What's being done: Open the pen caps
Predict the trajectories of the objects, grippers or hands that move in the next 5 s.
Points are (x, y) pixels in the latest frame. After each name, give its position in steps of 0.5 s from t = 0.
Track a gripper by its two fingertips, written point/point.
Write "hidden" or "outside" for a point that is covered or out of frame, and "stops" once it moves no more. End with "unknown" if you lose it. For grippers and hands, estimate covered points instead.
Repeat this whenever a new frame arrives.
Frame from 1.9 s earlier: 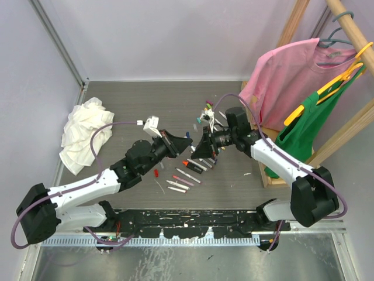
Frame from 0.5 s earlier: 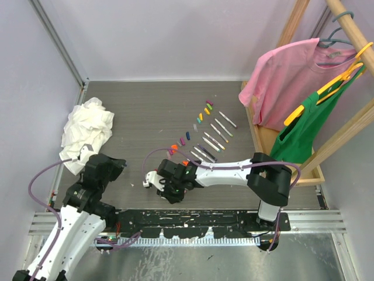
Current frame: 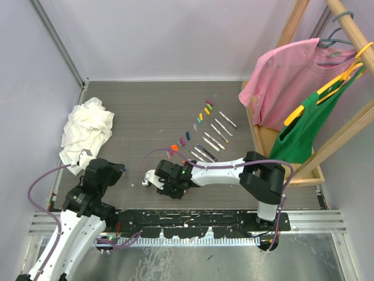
blue pen cap: (123, 170) (123, 170) (128, 173) (140, 179) (150, 177) stops
robot's left gripper: (121, 168)/(122, 166) (121, 168)/(122, 167) (127, 171)/(128, 170) (140, 181)/(141, 180) (148, 178)/(151, 176) (142, 173)/(150, 167) (125, 125)/(140, 127) (124, 109)/(141, 119) (126, 112)/(144, 122) stops
robot's right gripper: (173, 197)/(174, 194) (173, 198)/(174, 193) (170, 195)/(171, 188) (179, 165)/(181, 159) (186, 157)/(189, 151) (193, 149)/(195, 144) (208, 122)/(222, 102) (227, 89)/(250, 66) (229, 90)/(253, 70) stops

